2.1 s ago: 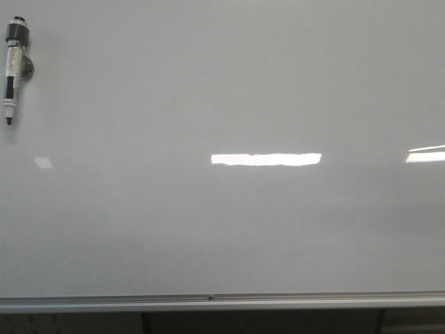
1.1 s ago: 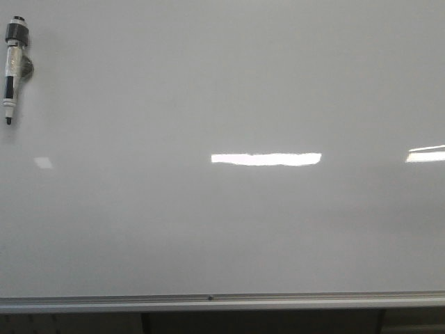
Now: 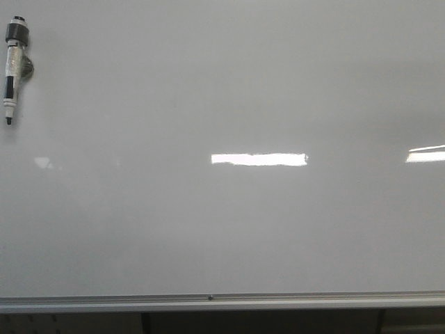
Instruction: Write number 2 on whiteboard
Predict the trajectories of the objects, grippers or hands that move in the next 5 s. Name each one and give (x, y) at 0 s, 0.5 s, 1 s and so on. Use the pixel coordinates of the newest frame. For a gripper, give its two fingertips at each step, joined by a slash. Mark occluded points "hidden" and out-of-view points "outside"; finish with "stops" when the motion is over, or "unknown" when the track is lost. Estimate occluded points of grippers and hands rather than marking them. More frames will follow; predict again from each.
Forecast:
black and white marker with taped magnet: (15, 69) (15, 69) (15, 69) (15, 69) (14, 69) (13, 68) (9, 64) (9, 53) (62, 40) (130, 40) (138, 38)
left gripper: outside outside outside outside (5, 73)/(0, 82) (14, 87)/(1, 88) (19, 96)/(1, 92) outside (35, 85)/(26, 61) (105, 93)/(93, 62) (112, 90)/(101, 59)
right gripper: outside outside outside outside outside outside outside outside (407, 41)/(413, 18) (274, 9)/(257, 2) (181, 35)/(167, 12)

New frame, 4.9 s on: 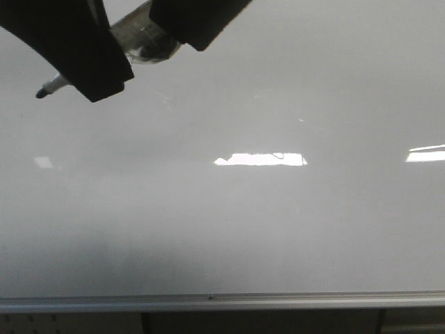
black and white marker with taped magnet: (138, 38) (140, 37) (241, 5) (388, 17) (439, 33) (386, 17) (345, 29) (351, 59) (364, 95) (382, 96) (357, 89)
left gripper: (113, 90)/(102, 61) (105, 89)/(99, 50) (64, 42)/(61, 7) outside outside outside outside outside outside outside outside
right gripper: (179, 36)/(165, 13) (187, 31)/(172, 7) (264, 0)/(249, 0) outside outside (400, 25)/(391, 6) (364, 42)/(354, 18) (368, 74)/(358, 48) (381, 119)/(370, 88) (408, 124)/(398, 88) (412, 118)/(409, 70)

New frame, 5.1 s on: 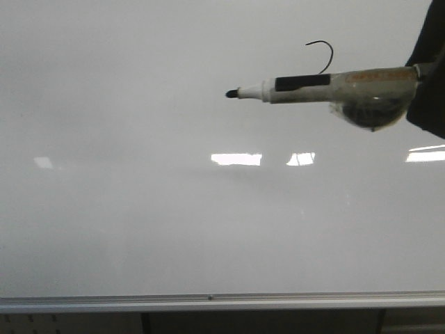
black and white marker with taped magnet: (353, 87) (332, 88) (322, 89) (215, 51) (64, 0) hidden (0, 72) (0, 83) (0, 95) (0, 105) (0, 105)
left gripper: outside (282, 154)/(273, 94) (282, 141)/(276, 94) (184, 87)/(178, 54) (43, 19)/(33, 0) outside (4, 78)/(0, 82) outside outside outside outside
right gripper: (413, 117)/(412, 67) (402, 120)/(396, 68) (398, 120)/(387, 67) outside outside outside outside outside outside outside outside

